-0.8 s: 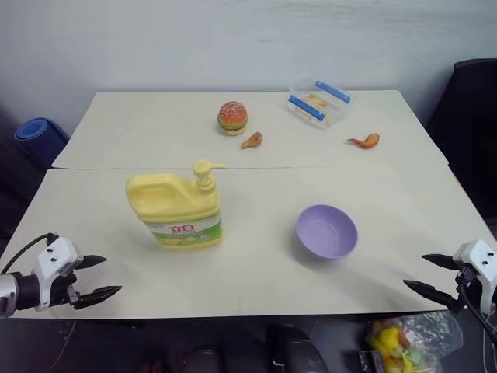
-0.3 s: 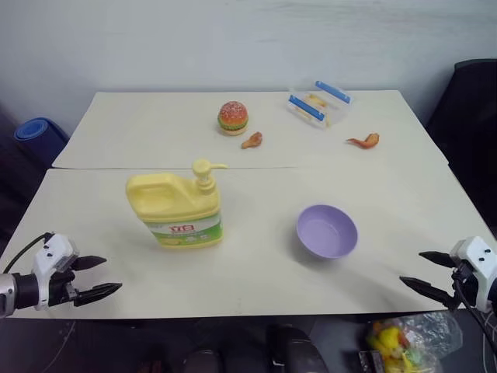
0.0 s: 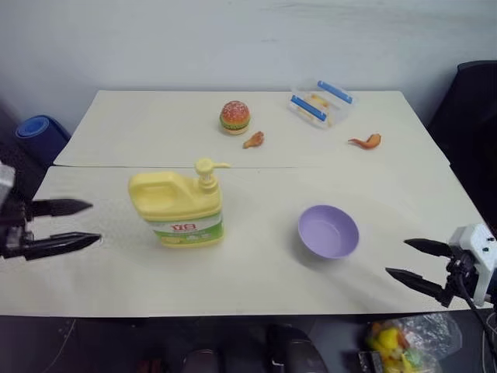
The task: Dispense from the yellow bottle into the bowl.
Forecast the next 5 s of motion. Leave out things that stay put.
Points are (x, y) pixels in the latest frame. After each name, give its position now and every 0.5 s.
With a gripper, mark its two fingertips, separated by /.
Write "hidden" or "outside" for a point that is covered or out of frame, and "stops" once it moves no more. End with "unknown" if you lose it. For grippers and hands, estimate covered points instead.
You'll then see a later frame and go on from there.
purple bowl: (327, 232) (327, 232) (329, 231) (330, 230) (331, 223) (298, 182) (260, 170) (246, 170) (243, 168) (242, 166) (254, 176)
left gripper: (92, 205)/(102, 236) (202, 226)/(172, 291) (215, 214)/(190, 270) (224, 209)/(200, 261) (225, 178)/(202, 231) (197, 111)/(190, 153) (194, 133)/(193, 144) (199, 152)/(197, 156) (201, 157)/(200, 160) (203, 160)/(201, 163) (197, 146)/(192, 161)
right gripper: (404, 241)/(385, 269) (335, 235)/(320, 266) (323, 245)/(315, 260) (319, 248)/(314, 257) (323, 241)/(316, 249) (299, 201)/(292, 212) (269, 187)/(264, 202) (258, 188)/(253, 204) (255, 187)/(251, 203) (254, 186)/(250, 202) (264, 196)/(260, 210)

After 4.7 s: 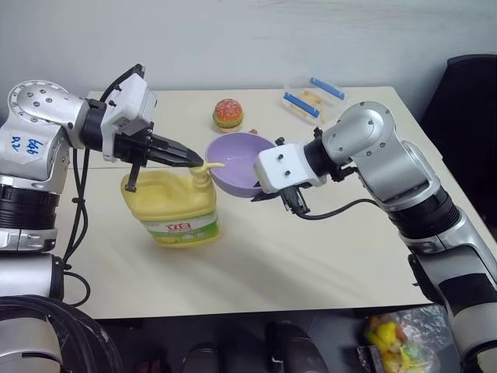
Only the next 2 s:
purple bowl: (241, 166) (262, 183) (284, 200) (301, 208) (308, 207)
left gripper: (203, 161)/(202, 164) (193, 135)/(185, 159) (182, 110)/(168, 154) (175, 138)/(159, 196) (164, 158)/(153, 211)
right gripper: (254, 186)/(250, 201) (271, 203)/(266, 216) (288, 221)/(283, 230) (301, 219)/(298, 238) (309, 206)/(307, 239)

